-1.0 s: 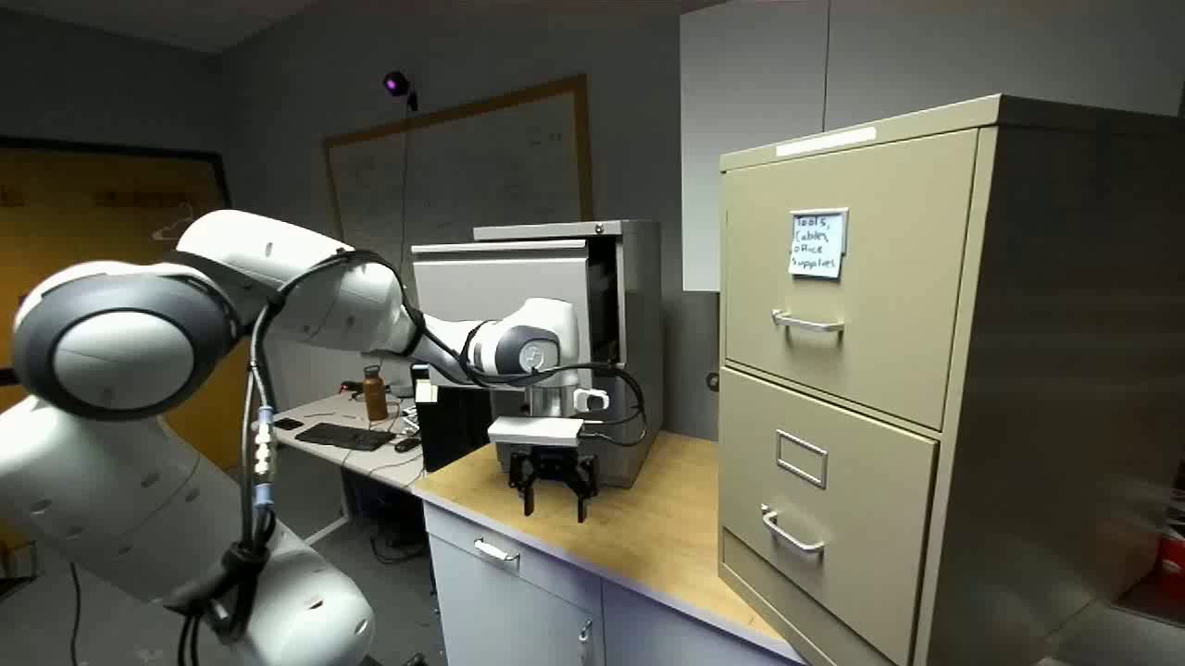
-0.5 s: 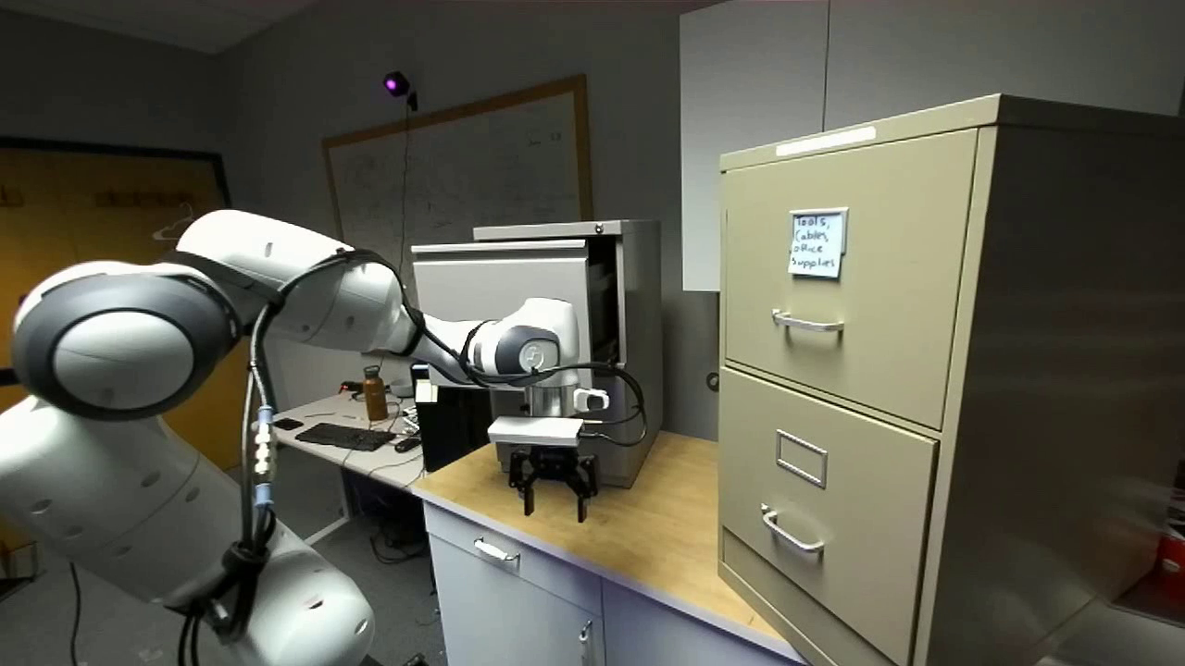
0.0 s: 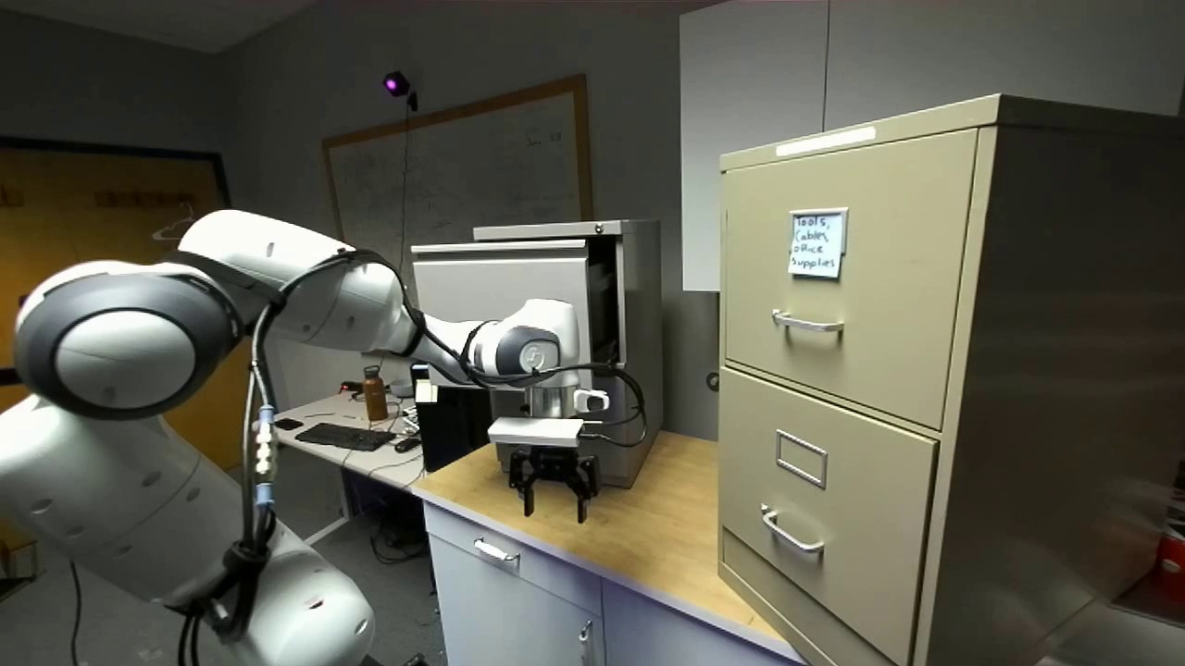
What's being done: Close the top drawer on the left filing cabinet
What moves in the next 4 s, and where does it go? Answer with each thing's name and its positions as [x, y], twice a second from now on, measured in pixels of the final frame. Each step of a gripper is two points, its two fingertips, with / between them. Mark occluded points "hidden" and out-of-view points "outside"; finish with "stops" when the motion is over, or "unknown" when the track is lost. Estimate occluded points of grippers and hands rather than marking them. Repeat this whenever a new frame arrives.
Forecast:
grey metal filing cabinet drawer: [515, 316] [515, 316] [515, 316] [515, 316] [518, 316] [521, 315] [529, 312] [539, 308] [549, 304]
gripper: [581, 520]/[532, 514] [578, 502]/[529, 500] [567, 444]/[537, 447] [544, 382]/[541, 383] [513, 333]/[511, 333] [500, 315]/[498, 315] [511, 307]/[510, 307] [513, 298]/[511, 298] [513, 296]/[511, 296]

